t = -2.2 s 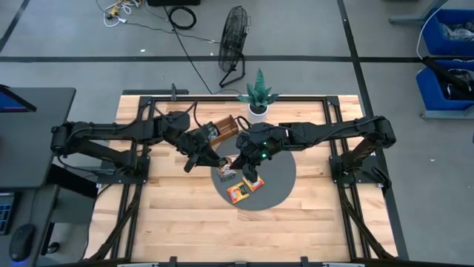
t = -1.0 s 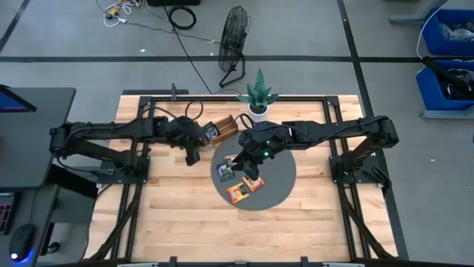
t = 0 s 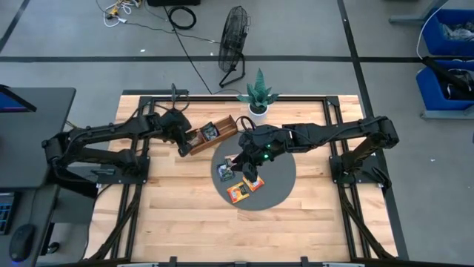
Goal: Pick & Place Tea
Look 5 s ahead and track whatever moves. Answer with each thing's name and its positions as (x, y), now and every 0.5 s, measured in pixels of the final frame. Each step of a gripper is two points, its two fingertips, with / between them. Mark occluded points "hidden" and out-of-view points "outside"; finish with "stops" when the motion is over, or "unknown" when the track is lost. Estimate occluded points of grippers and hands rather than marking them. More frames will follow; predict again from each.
robot's left gripper: (191, 138)/(191, 138) (190, 138)/(191, 139) (188, 135)/(191, 140) (198, 122)/(202, 127) (202, 133)/(205, 139) (203, 144)/(205, 150) stops
robot's right gripper: (230, 169)/(232, 162) (230, 168)/(232, 162) (230, 167)/(232, 161) (230, 159)/(233, 151) (228, 161)/(231, 149) (230, 163)/(231, 149) (235, 166)/(235, 154) (238, 163)/(238, 151) (236, 165)/(235, 154) (239, 168)/(238, 162) (237, 162)/(237, 161)

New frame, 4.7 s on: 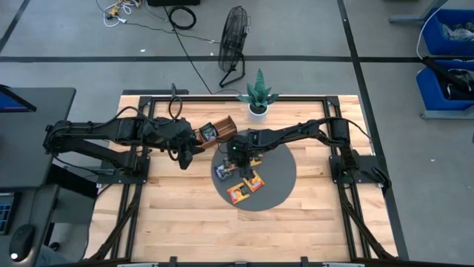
beige and green tea bag: (231, 162) (233, 156) (229, 132) (223, 124) (218, 118) (218, 117) (218, 117) (218, 120) (212, 129) (205, 140) (208, 148)
robot's left gripper: (203, 144)/(205, 150) (202, 143)/(205, 148) (202, 128)/(206, 133) (206, 114)/(210, 117) (207, 112)/(211, 114) (213, 114)/(216, 115) (216, 116)/(220, 118) (217, 118)/(218, 118) (209, 123)/(209, 123) (203, 142)/(203, 142) (205, 145)/(205, 145)
robot's right gripper: (237, 166)/(237, 163) (239, 158)/(239, 158) (236, 140)/(236, 140) (225, 128)/(225, 128) (220, 127)/(220, 127) (221, 125)/(221, 125) (220, 127)/(220, 127) (221, 128)/(221, 128) (215, 142)/(219, 135) (219, 144)/(221, 132) (219, 146)/(218, 135)

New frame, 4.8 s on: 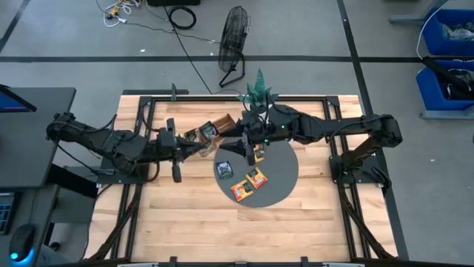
beige and green tea bag: (207, 148) (210, 149) (215, 149) (218, 149) (219, 148) (220, 147) (218, 146) (211, 143) (203, 140) (194, 138) (193, 139)
robot's left gripper: (204, 146)/(204, 146) (205, 145)/(205, 145) (216, 147)/(216, 147) (215, 142)/(215, 143) (206, 130)/(208, 138) (217, 136)/(219, 148) (221, 141)/(222, 147) (220, 141)/(220, 141) (203, 137)/(203, 137) (195, 137)/(195, 137) (194, 133)/(194, 133)
robot's right gripper: (219, 145)/(219, 134) (219, 148)/(217, 137) (220, 152)/(218, 143) (219, 150)/(219, 149) (221, 150)/(221, 150) (223, 150)/(223, 150) (223, 150)/(223, 150) (223, 152)/(223, 150) (224, 156)/(224, 149) stops

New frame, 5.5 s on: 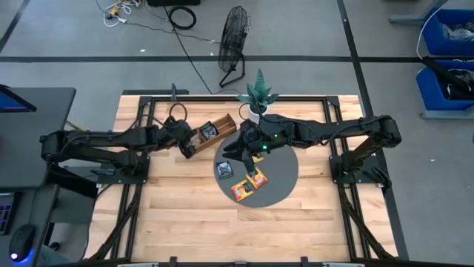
dark purple tea bag: (224, 170) (224, 170) (224, 170) (224, 170) (224, 170) (224, 170) (224, 170) (224, 169) (224, 167) (222, 154) (219, 133)
robot's left gripper: (195, 134)/(195, 134) (194, 138)/(194, 138) (192, 135)/(196, 140) (195, 122)/(201, 129) (200, 128)/(206, 136) (198, 134)/(203, 142) (198, 138)/(203, 146) (198, 138)/(203, 146) (197, 139)/(202, 147) (196, 137)/(202, 144) (195, 121)/(202, 125)
robot's right gripper: (223, 156)/(224, 150) (223, 156)/(224, 150) (223, 156)/(224, 150) (239, 152)/(243, 146) (229, 166)/(233, 155) (223, 171)/(226, 160) (223, 169)/(225, 158) (225, 170)/(226, 160) (226, 166)/(226, 164) (224, 154)/(224, 153) (222, 131)/(222, 131)

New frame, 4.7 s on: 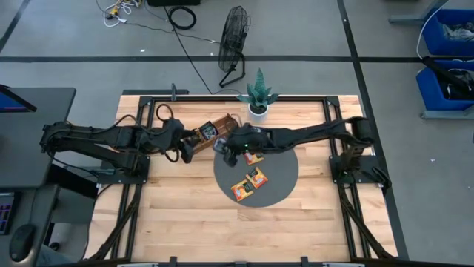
dark purple tea bag: (221, 146) (218, 125) (217, 121) (216, 120) (215, 120) (213, 133) (210, 148) (207, 164) (208, 163) (211, 162) (213, 162)
robot's left gripper: (196, 133)/(201, 140) (197, 117)/(203, 120) (204, 122)/(210, 124) (215, 128)/(220, 130) (215, 128)/(219, 130) (217, 129)/(217, 129) (215, 136)/(215, 136) (204, 166)/(204, 166) (205, 165)/(205, 165) (209, 163)/(209, 163) (213, 164)/(213, 165)
robot's right gripper: (224, 145)/(224, 144) (222, 126)/(222, 126) (220, 122)/(220, 122) (220, 122)/(220, 122) (218, 123)/(219, 123) (218, 123)/(218, 123) (215, 130)/(221, 125) (219, 162)/(221, 153) (217, 168)/(217, 161) stops

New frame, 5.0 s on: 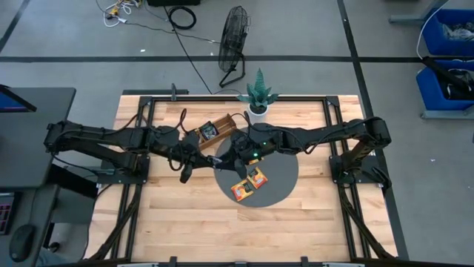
dark purple tea bag: (213, 162) (215, 162) (213, 156) (210, 149) (209, 148) (208, 147) (207, 145) (205, 134) (207, 132) stops
robot's left gripper: (213, 164)/(213, 165) (214, 164)/(214, 165) (207, 149)/(207, 154) (201, 142)/(201, 147) (205, 144)/(205, 146) (206, 146)/(206, 146) (204, 136)/(204, 136) (206, 129)/(206, 129) (209, 123)/(209, 123) stops
robot's right gripper: (216, 167)/(216, 161) (216, 163)/(216, 163) (216, 157)/(216, 157) (213, 150)/(213, 150) (213, 150)/(213, 150) (213, 151)/(213, 150) (218, 159)/(219, 152) stops

